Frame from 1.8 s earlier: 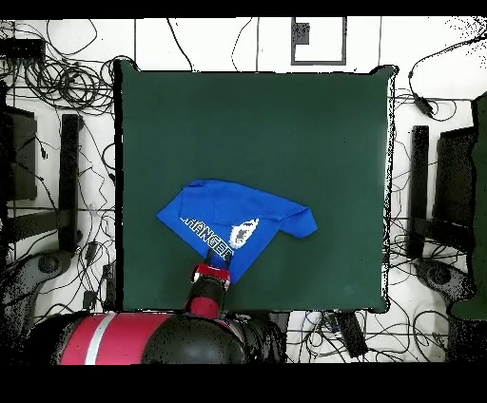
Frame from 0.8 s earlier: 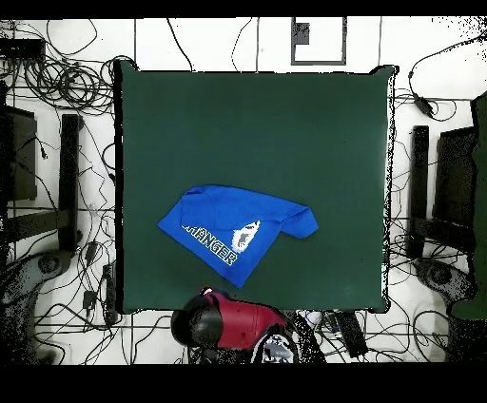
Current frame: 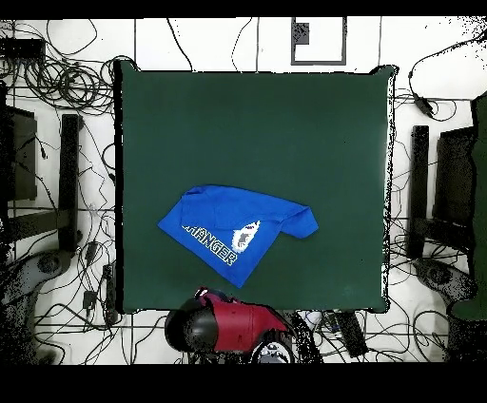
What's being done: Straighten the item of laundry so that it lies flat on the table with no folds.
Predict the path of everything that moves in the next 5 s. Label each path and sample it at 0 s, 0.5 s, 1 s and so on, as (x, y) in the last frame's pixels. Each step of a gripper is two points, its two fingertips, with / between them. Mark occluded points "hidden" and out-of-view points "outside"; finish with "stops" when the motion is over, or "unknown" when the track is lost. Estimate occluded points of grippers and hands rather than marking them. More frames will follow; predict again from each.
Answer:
gripper: (219, 289)/(233, 295) (210, 283)/(224, 288) (206, 271)/(220, 276) (209, 251)/(222, 259) (217, 247)/(228, 257) (215, 249)/(224, 260) (213, 247)/(221, 258) (212, 243)/(220, 254) (211, 230)/(218, 242) (214, 229)/(221, 241) (215, 229)/(222, 241)

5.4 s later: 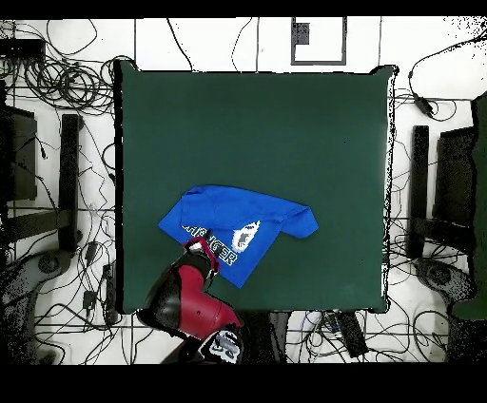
gripper: (216, 230)/(223, 242) (217, 228)/(223, 240) (218, 225)/(224, 237) (219, 222)/(225, 234) (220, 216)/(226, 228) (217, 213)/(223, 226) (215, 212)/(221, 224) (217, 213)/(222, 225) (216, 212)/(222, 224) (219, 218)/(219, 219) (215, 209)/(221, 220)

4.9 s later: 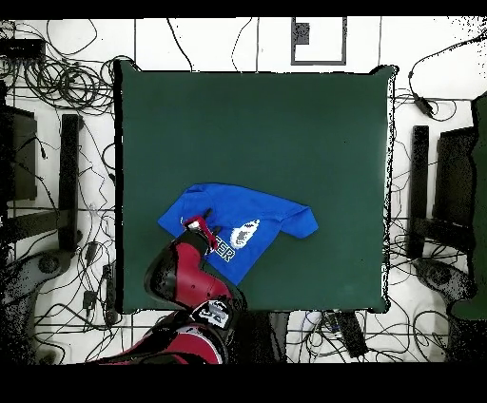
gripper: (215, 209)/(221, 220) (215, 208)/(221, 220) (213, 205)/(219, 217) (213, 203)/(219, 215) (213, 203)/(219, 215) (215, 210)/(215, 210) (218, 211)/(218, 211) (221, 214)/(221, 214) (222, 217)/(222, 217) (225, 210)/(225, 210) (227, 196)/(227, 196)

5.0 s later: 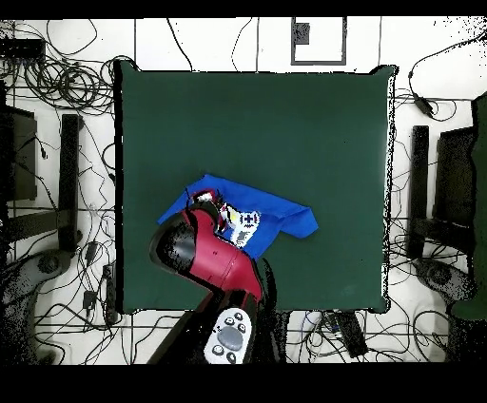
blue printed T-shirt: (232, 222) (232, 221) (232, 221) (232, 220) (232, 220) (233, 220) (234, 219) (236, 218) (236, 217) stops
gripper: (227, 196)/(227, 196) (229, 185)/(229, 185) (230, 185)/(230, 185) (230, 183)/(230, 183) (226, 177)/(226, 177) (224, 169)/(224, 169) (230, 168)/(230, 168) (244, 169)/(244, 169) (245, 163)/(245, 163) (237, 160)/(237, 160) (238, 150)/(238, 150)

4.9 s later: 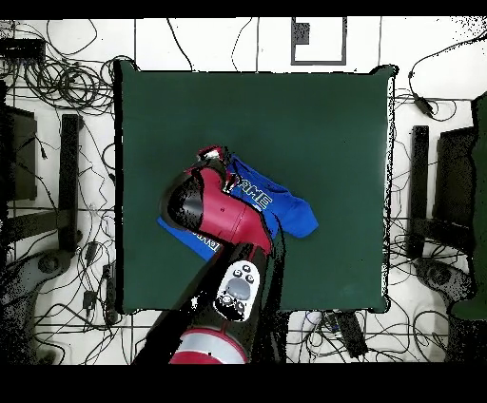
gripper: (236, 151)/(236, 151) (243, 146)/(243, 146) (239, 138)/(239, 138) (237, 137)/(237, 137) (239, 134)/(239, 134) (241, 133)/(241, 133) (241, 133)/(241, 133) (238, 122)/(243, 136) (238, 120)/(242, 135) (242, 120)/(246, 135) (252, 130)/(259, 144)

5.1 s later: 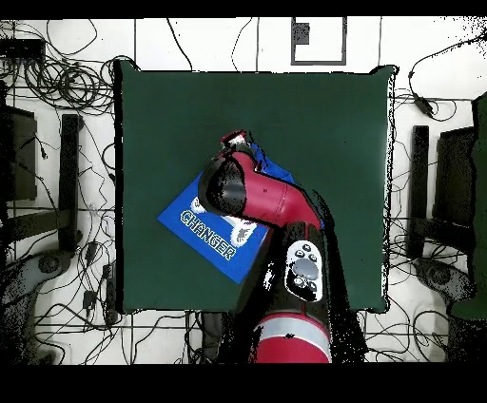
gripper: (250, 130)/(258, 144) (220, 129)/(230, 141) (207, 127)/(218, 138) (215, 135)/(226, 146) (209, 139)/(220, 149) (204, 133)/(215, 144) (204, 134)/(215, 144) (203, 137)/(214, 147) (207, 140)/(218, 151) (223, 144)/(233, 154) (222, 145)/(233, 155)

